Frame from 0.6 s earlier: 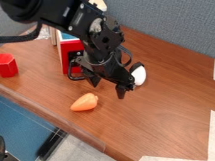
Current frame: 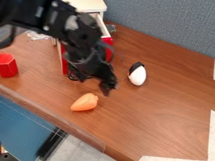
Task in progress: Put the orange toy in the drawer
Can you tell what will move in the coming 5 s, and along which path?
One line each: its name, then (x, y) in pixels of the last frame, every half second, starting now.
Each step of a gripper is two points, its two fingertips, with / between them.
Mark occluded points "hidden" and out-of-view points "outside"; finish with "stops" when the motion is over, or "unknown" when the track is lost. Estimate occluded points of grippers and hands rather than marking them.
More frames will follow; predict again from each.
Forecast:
orange toy carrot: (85, 103) (85, 103) (85, 103) (84, 103) (82, 93) (79, 82) (76, 71) (72, 47) (68, 26) (72, 30) (76, 35)
black robot gripper: (82, 82)/(106, 95) (82, 86)/(101, 100) (83, 91)/(97, 104) (83, 96)/(93, 108) (80, 88)/(90, 99) (76, 77)/(88, 87) (71, 66)/(86, 75) (67, 40)/(82, 49) (63, 20)/(78, 27) (66, 25)/(81, 31) (70, 31)/(85, 36)

